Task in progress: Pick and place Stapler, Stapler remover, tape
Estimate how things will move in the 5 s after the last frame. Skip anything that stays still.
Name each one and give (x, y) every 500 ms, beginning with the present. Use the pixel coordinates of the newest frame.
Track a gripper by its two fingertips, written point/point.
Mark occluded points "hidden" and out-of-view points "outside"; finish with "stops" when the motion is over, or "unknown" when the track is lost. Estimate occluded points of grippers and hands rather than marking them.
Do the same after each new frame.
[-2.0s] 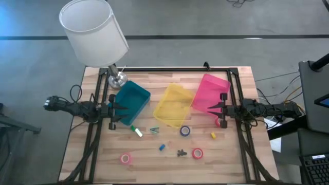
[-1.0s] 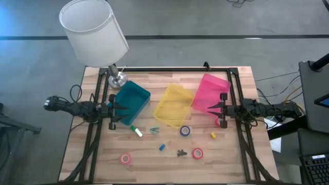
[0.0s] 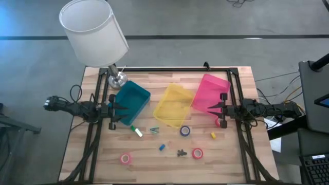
robot's left gripper: (130, 110)/(130, 116) (130, 112)/(129, 118) (130, 112)/(129, 118) (130, 112)/(129, 118) (130, 112)/(129, 118) (129, 110)/(128, 115) (140, 112)/(140, 118) (145, 122)/(144, 128) (139, 127)/(138, 133) (135, 130)/(133, 135) (136, 127)/(133, 132)
robot's right gripper: (208, 112)/(208, 109) (208, 112)/(208, 109) (210, 108)/(210, 106) (214, 105)/(214, 103) (212, 107)/(212, 102) (209, 108)/(209, 102) (207, 107)/(207, 101) (203, 108)/(203, 102) stops

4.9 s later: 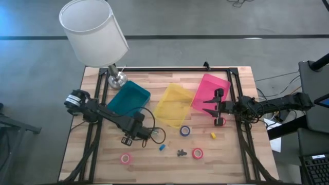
robot's left gripper: (136, 127)/(134, 132) (135, 127)/(132, 131) (135, 128)/(134, 130) (138, 127)/(137, 129) (142, 120)/(141, 122) (138, 102)/(138, 105) (137, 97)/(137, 100) (138, 93)/(138, 98) (145, 95)/(146, 100) (161, 127)/(163, 132) (162, 146)/(164, 150)
robot's right gripper: (202, 109)/(202, 103) (202, 109)/(202, 103) (202, 109)/(202, 103) (196, 109)/(197, 105) (191, 119)/(192, 114) (191, 120)/(192, 115) stops

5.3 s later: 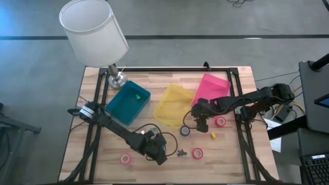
small blue stapler: (162, 147) (176, 145) (189, 143) (195, 142) (195, 142) (193, 143) (190, 144) (189, 144) (186, 137) (175, 120) (167, 117)
robot's left gripper: (162, 145)/(164, 149) (163, 140)/(165, 145) (165, 132)/(166, 137) (164, 135)/(165, 140) (162, 139)/(163, 144) (161, 134)/(161, 139) (160, 131)/(161, 136) (160, 131)/(161, 136) (160, 131)/(161, 136) (150, 119)/(152, 123) (148, 119)/(149, 123)
robot's right gripper: (194, 121)/(195, 116) (196, 121)/(196, 116) (195, 124)/(195, 119) (197, 134)/(197, 130) (194, 143)/(194, 138) (193, 146)/(194, 141) (190, 147)/(191, 142) (190, 144)/(190, 142) (187, 141)/(187, 139) (172, 123)/(173, 121) (164, 117)/(165, 115)

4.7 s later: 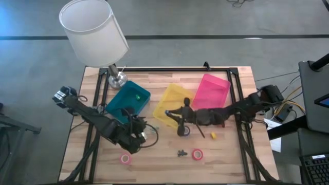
small blue stapler: (169, 112) (166, 120) (168, 127) (169, 132) (169, 132) (169, 131) (169, 131) (170, 130) (168, 130) stops
robot's left gripper: (145, 116)/(147, 120) (154, 125)/(155, 130) (163, 126)/(164, 134) (167, 128)/(168, 135) (167, 130)/(168, 132) stops
robot's right gripper: (167, 114)/(167, 112) (165, 122)/(165, 120) (167, 131)/(167, 129) (168, 133)/(167, 131) (168, 134)/(167, 131) (170, 135)/(169, 130) (174, 135)/(173, 130) (172, 134)/(171, 130) (171, 133)/(171, 131) (167, 132)/(167, 130) (166, 132)/(166, 130)

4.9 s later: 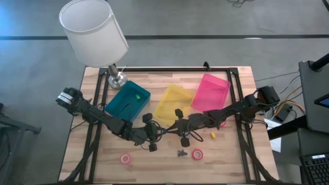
robot's left gripper: (166, 128)/(166, 131) (167, 128)/(167, 131) (167, 127)/(168, 130) (166, 126)/(166, 129) (165, 119)/(166, 121) (150, 103)/(152, 105) (132, 100)/(134, 101) (124, 101)/(127, 103) (128, 95)/(132, 98) (140, 96)/(143, 100) (155, 112)/(157, 118)
robot's right gripper: (166, 132)/(166, 130) (166, 132)/(166, 131) (166, 132)/(166, 130) (169, 134)/(169, 131) (173, 133)/(173, 128) (179, 135)/(178, 130) (179, 135)/(178, 130) (179, 135)/(178, 130) (179, 135)/(178, 130) (181, 135)/(180, 130) (198, 131)/(200, 126)

